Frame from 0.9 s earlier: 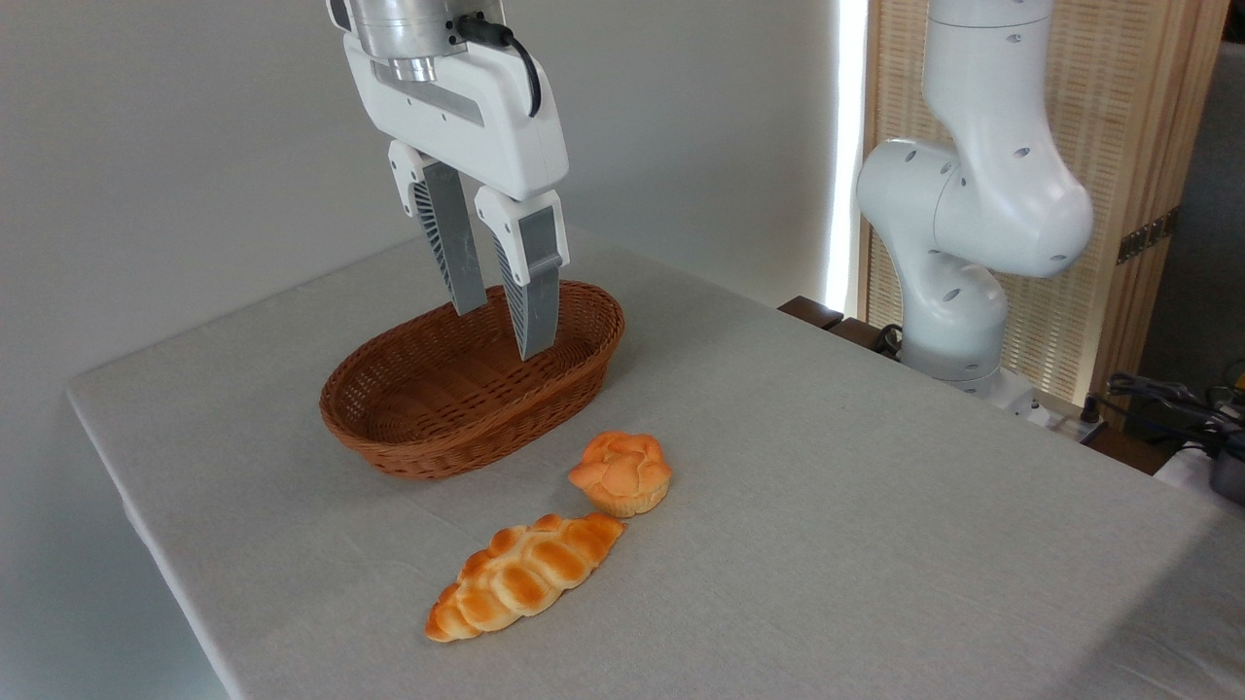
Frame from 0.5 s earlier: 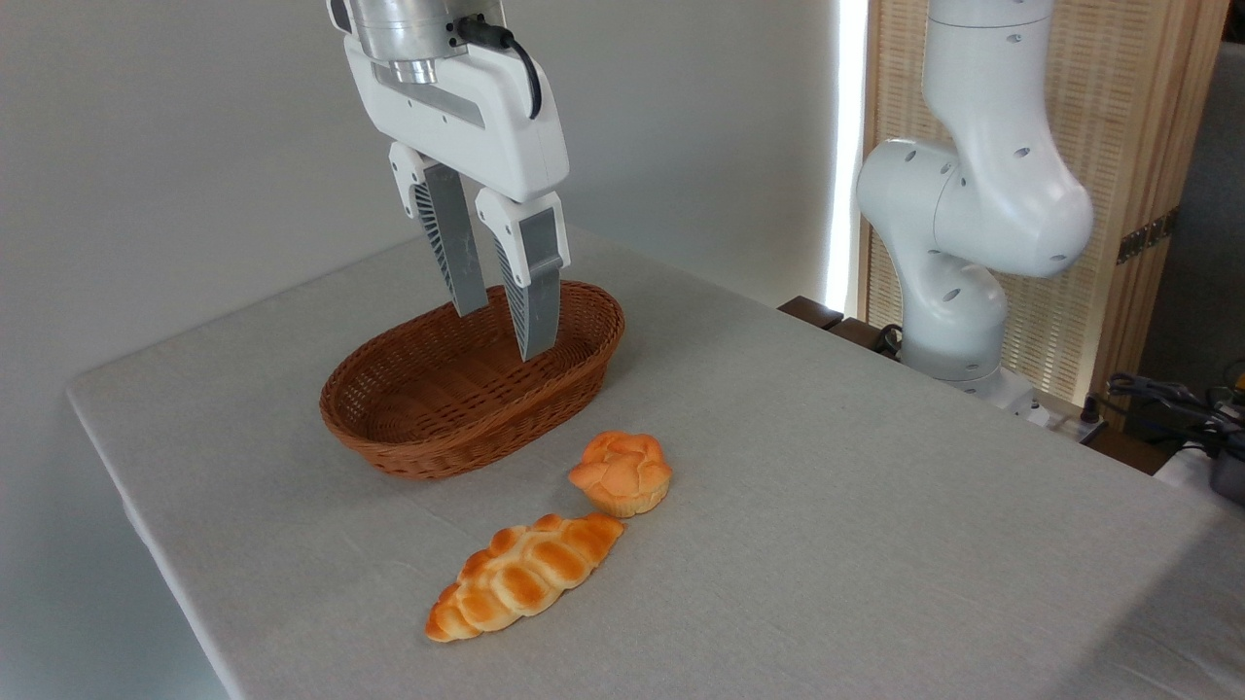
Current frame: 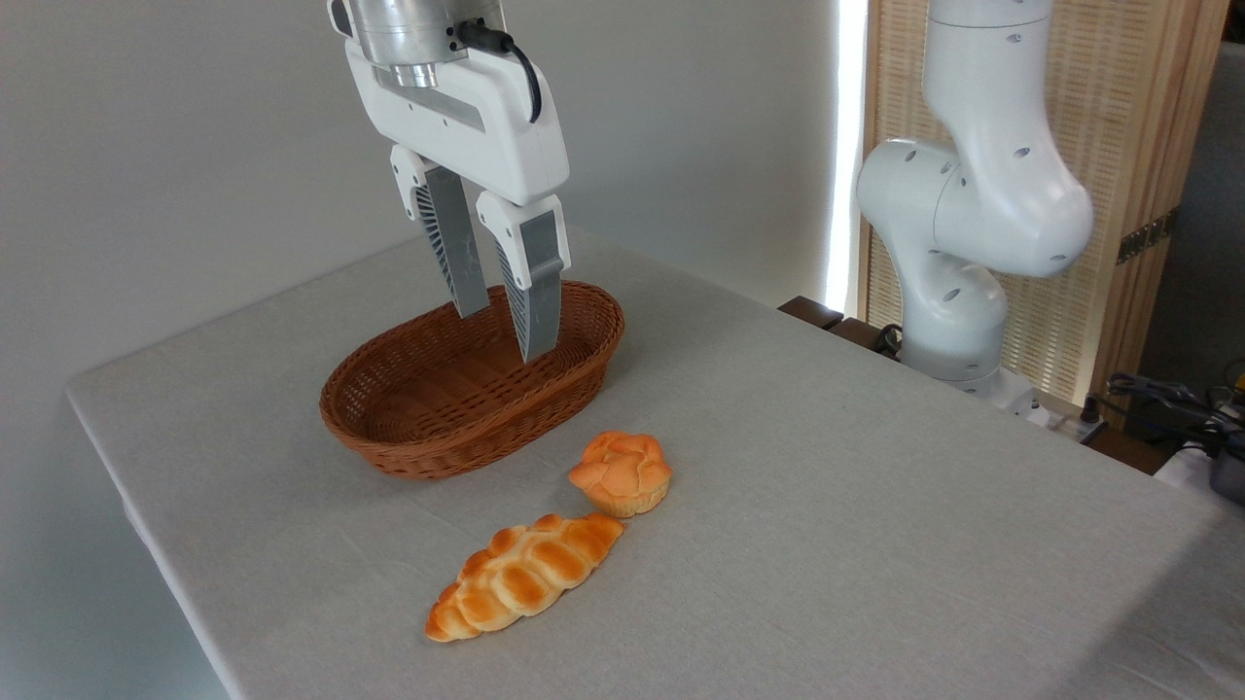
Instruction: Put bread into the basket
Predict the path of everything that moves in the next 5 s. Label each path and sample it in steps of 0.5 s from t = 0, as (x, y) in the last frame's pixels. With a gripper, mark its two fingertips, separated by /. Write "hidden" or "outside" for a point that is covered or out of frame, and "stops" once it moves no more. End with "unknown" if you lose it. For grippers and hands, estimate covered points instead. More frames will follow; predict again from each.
long braided bread: (523, 576) (523, 576) (523, 576) (523, 576) (523, 576) (522, 574) (523, 576) (523, 577) (465, 502) (433, 379) (434, 354)
white gripper with grey fingers: (475, 313)/(541, 358) (463, 352)/(525, 399) (481, 430)/(541, 480) (498, 507)/(557, 561) (508, 531)/(566, 585) (511, 537)/(568, 592) (517, 537)/(558, 583) (521, 544)/(552, 574) (463, 465)/(494, 494) (429, 348)/(457, 372) (428, 331)/(454, 353)

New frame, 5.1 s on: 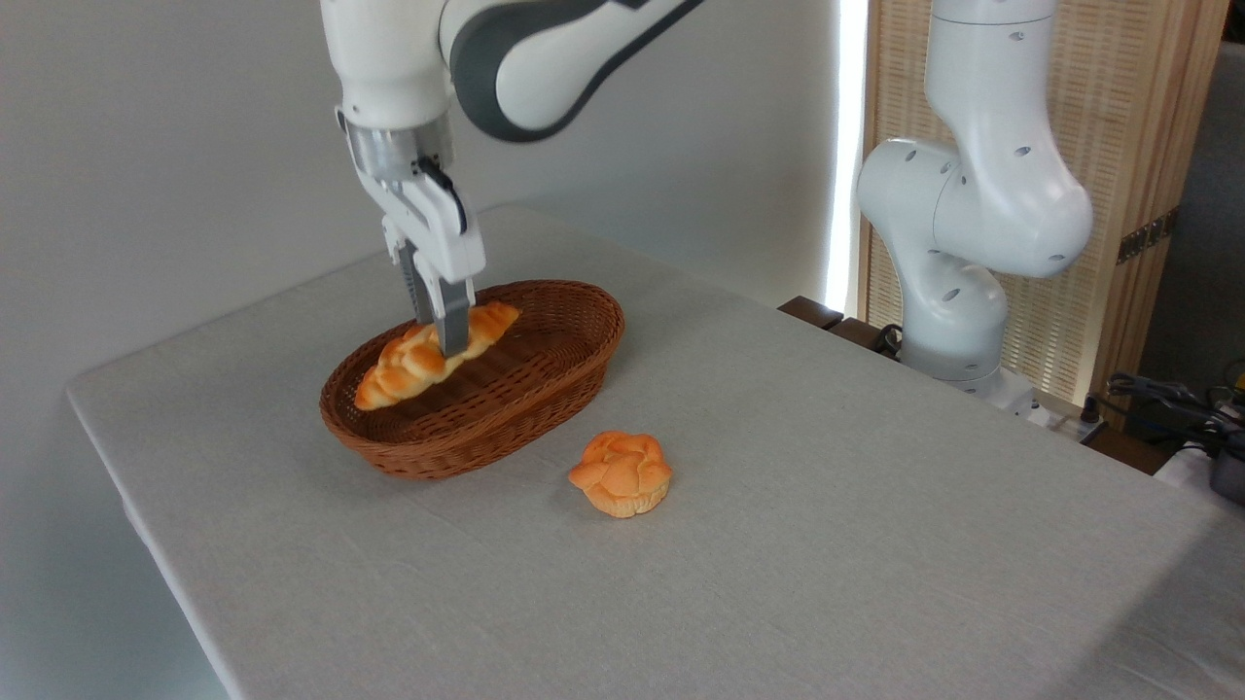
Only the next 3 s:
long braided bread: (436, 354) (440, 379) (454, 402) stops
white gripper with grey fingers: (430, 332)/(455, 354) (434, 354)/(459, 375) (429, 344)/(464, 383) (406, 334)/(446, 380) (392, 299)/(447, 352) (420, 290)/(487, 345) (426, 296)/(494, 348)

